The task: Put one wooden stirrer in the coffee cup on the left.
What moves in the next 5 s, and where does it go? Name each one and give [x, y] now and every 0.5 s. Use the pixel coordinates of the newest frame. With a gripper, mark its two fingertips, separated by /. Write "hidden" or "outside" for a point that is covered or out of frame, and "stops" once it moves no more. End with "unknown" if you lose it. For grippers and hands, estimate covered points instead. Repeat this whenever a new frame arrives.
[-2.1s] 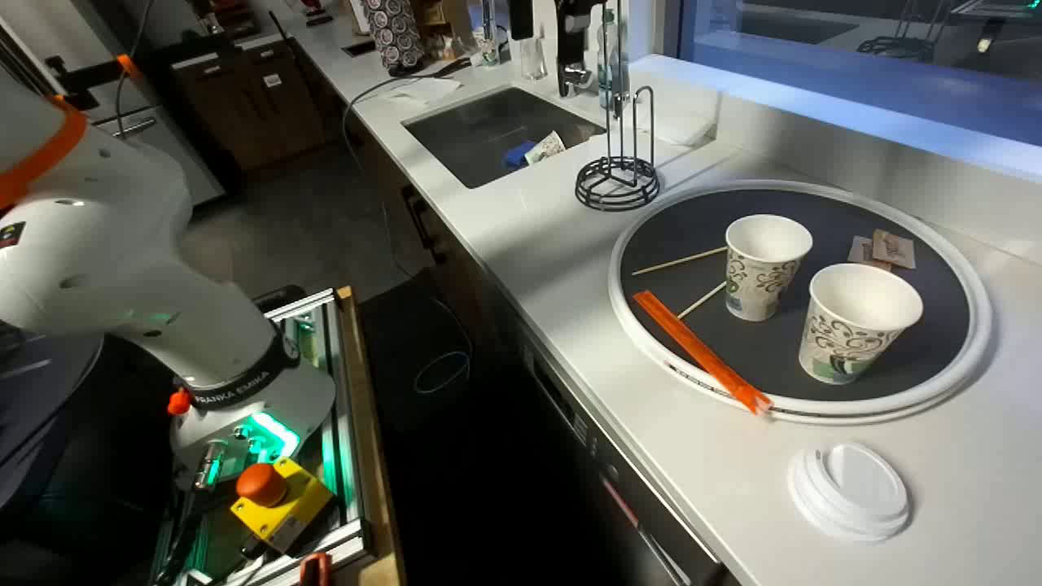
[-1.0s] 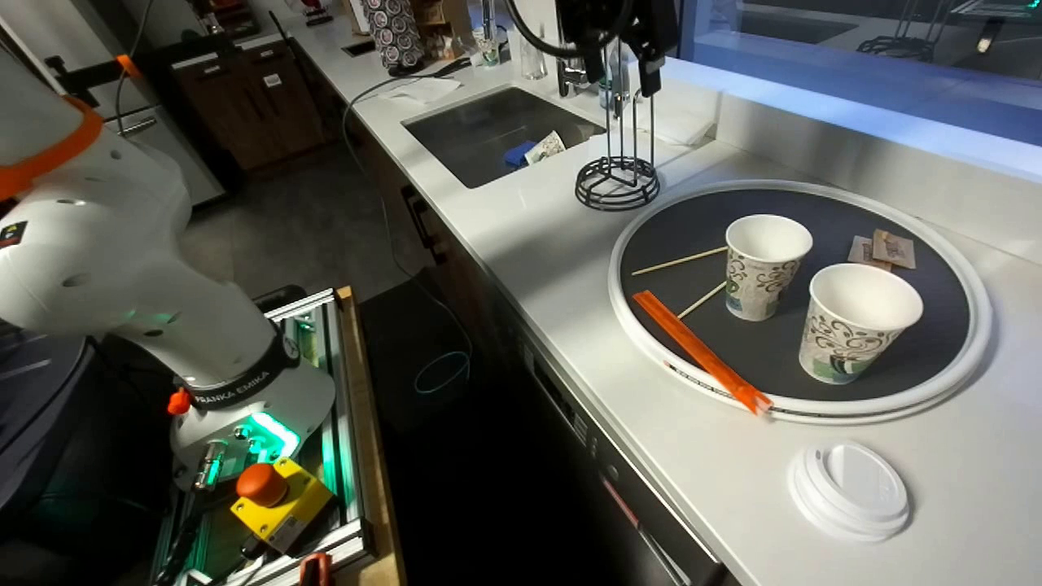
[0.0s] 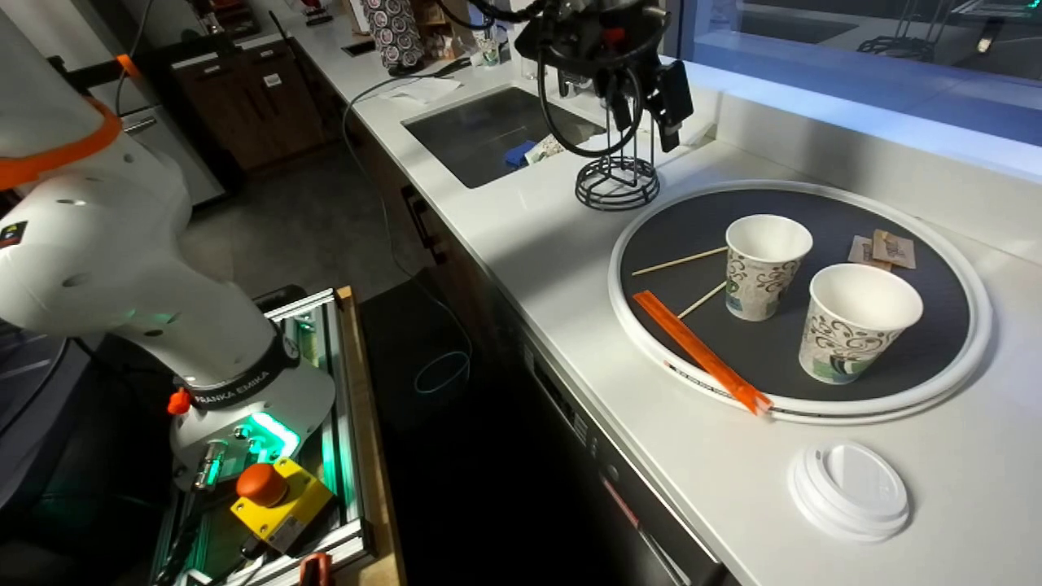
wooden stirrer: [697, 256] [697, 256] [697, 256] [697, 256] [697, 256] [697, 255] [693, 247] [693, 236] [700, 208] [717, 175] [744, 152]
gripper: [670, 147]/[626, 129] [683, 194]/[654, 167] [695, 223]/[678, 189] [714, 240]/[701, 204] [734, 247]/[720, 211] [743, 247]/[730, 220] [742, 236]/[739, 229] [742, 233]/[741, 231] [751, 198]/[749, 196] [782, 154]/[780, 152] [839, 116]/[838, 114]

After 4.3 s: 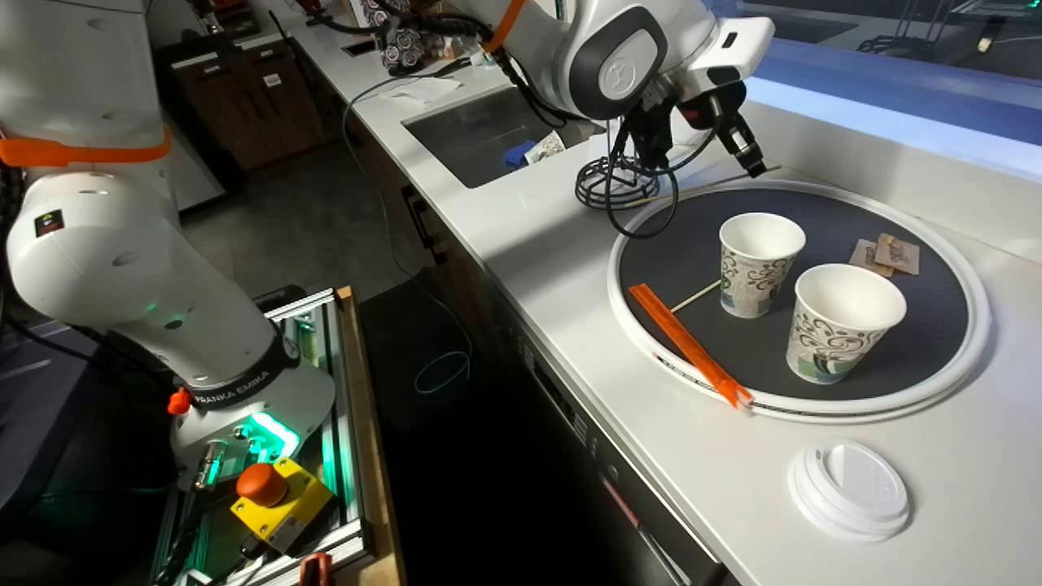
wooden stirrer: [705, 186] [731, 163] [758, 139] [775, 136] [798, 148] [821, 157] [842, 163] [862, 170] [860, 180] [854, 189] [849, 202]
gripper: [758, 173]/[756, 171] [823, 134]/[821, 132] [839, 104]/[838, 102] [847, 99]/[845, 98] [866, 114]/[863, 113] [903, 125]/[901, 124] [935, 130]/[932, 128] [940, 136]/[938, 134] [933, 145]/[931, 143] [922, 158]/[921, 156] [917, 163]/[915, 161]

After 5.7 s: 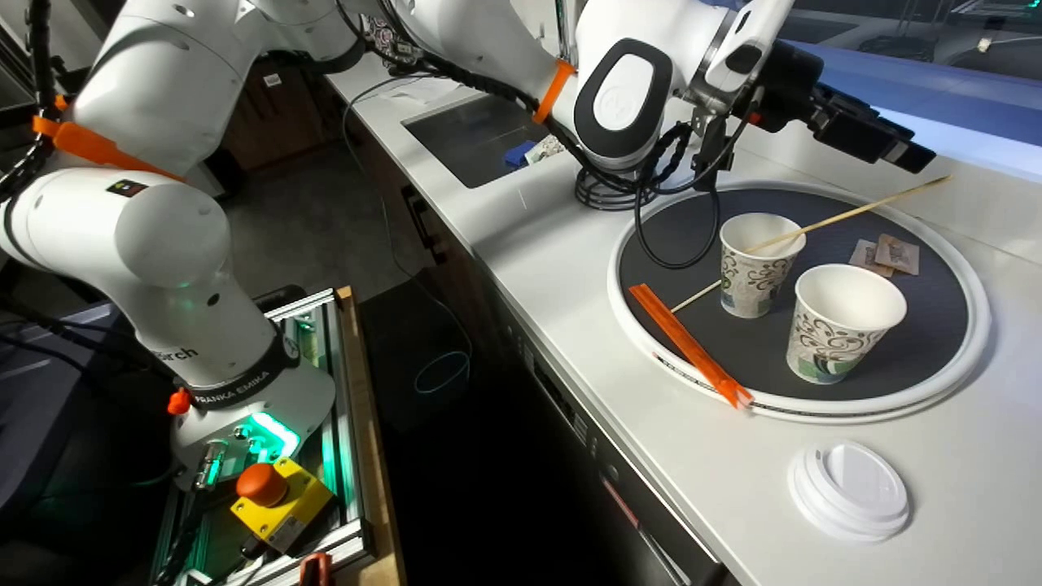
wooden stirrer: [847, 213] [847, 213] [847, 213] [847, 213] [848, 213] [844, 210] [837, 206] [834, 201] [830, 199] [822, 206] [824, 218]
gripper: [922, 165]/[904, 146] [918, 150]/[892, 125] [920, 157]/[890, 128] [923, 181]/[892, 148] [916, 203]/[897, 178] [907, 201]/[905, 198] [904, 190]/[902, 188] [888, 180]/[886, 178] [891, 174]/[889, 172] [872, 184]/[870, 182] [873, 202]/[872, 200]

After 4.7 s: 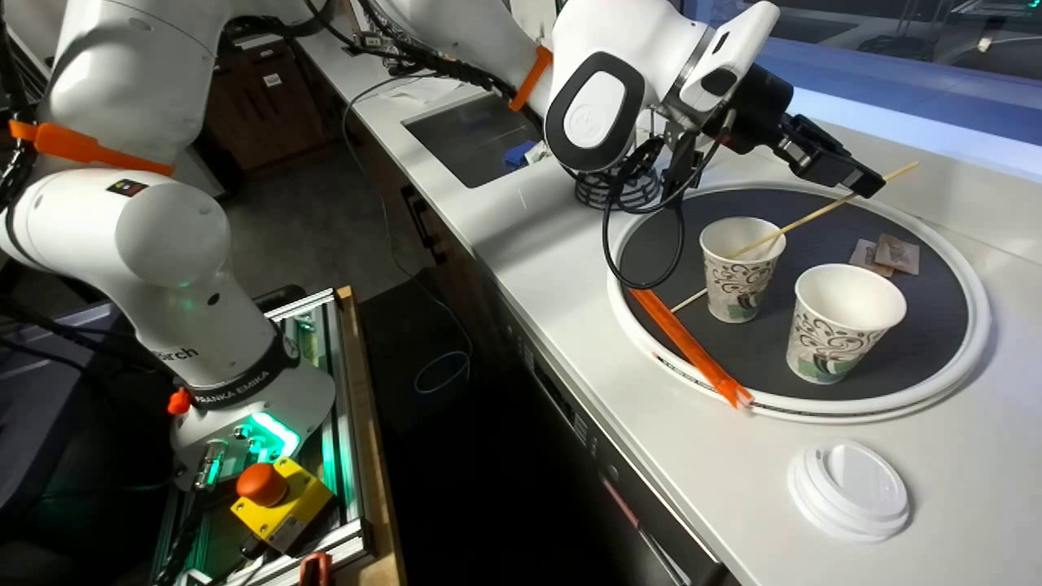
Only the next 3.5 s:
wooden stirrer: [821, 212] [826, 221] [796, 224] stops
gripper: [872, 192]/[870, 190] [874, 204]/[873, 202] [877, 213]/[868, 198] [879, 211]/[860, 179] [884, 183]/[865, 149] [874, 144]/[856, 108] [824, 166]/[806, 130] [776, 187]/[758, 148]

